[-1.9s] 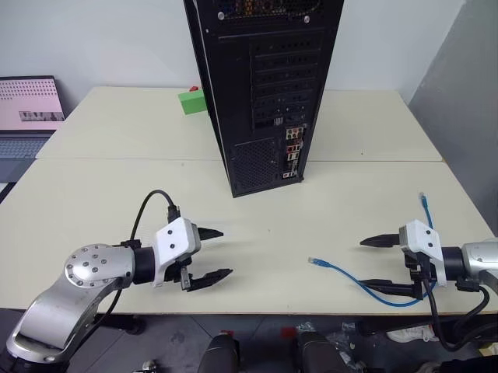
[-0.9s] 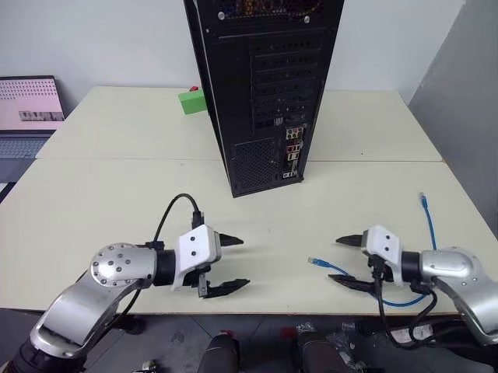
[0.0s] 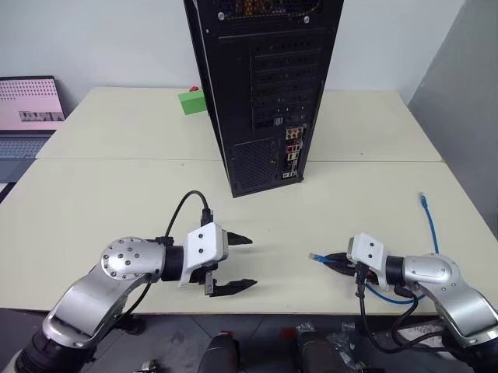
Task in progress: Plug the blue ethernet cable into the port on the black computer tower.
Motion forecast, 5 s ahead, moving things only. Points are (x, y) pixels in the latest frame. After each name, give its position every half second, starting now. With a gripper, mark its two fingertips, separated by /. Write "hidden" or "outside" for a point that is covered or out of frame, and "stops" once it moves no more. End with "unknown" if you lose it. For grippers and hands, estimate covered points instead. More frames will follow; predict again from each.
blue ethernet cable: (388, 263) (372, 252) (364, 251) (363, 251) (361, 247) (360, 245) (361, 244) (361, 243) (365, 242) (367, 229) (363, 218)
left gripper: (253, 242)/(258, 281) (275, 235)/(279, 271) (280, 239)/(280, 263) (283, 247)/(282, 252) (281, 239)/(280, 246) (283, 234)/(280, 242) (286, 230)/(283, 239) (284, 227)/(281, 236) (267, 218)/(269, 242) (244, 194)/(270, 209) (237, 179)/(267, 192)
right gripper: (323, 256)/(322, 263) (299, 246)/(299, 253) (286, 247)/(286, 253) (284, 247)/(284, 253) (297, 233)/(292, 252) (296, 225)/(287, 250) (285, 227)/(277, 247) (284, 229)/(280, 237) (289, 226)/(289, 230) (305, 190)/(302, 194) (305, 167)/(301, 170)

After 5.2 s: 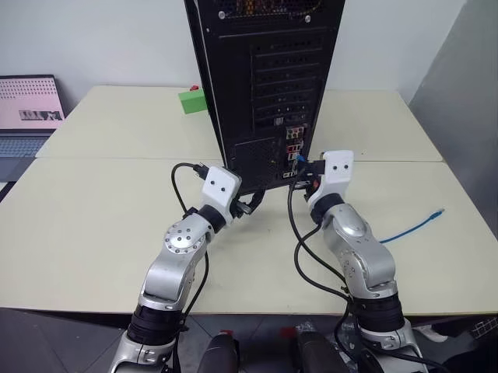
blue ethernet cable: (361, 214) (358, 209) (358, 209) (357, 208) (357, 208) stops
right gripper: (303, 160)/(300, 162) (300, 152)/(296, 155) (299, 153)/(295, 155) (299, 153)/(295, 155) (298, 153)/(294, 156) (297, 154)/(293, 156) (296, 154)/(292, 156) (296, 153)/(292, 155) (297, 154)/(291, 157) (298, 155)/(290, 158) (308, 157)/(294, 162)

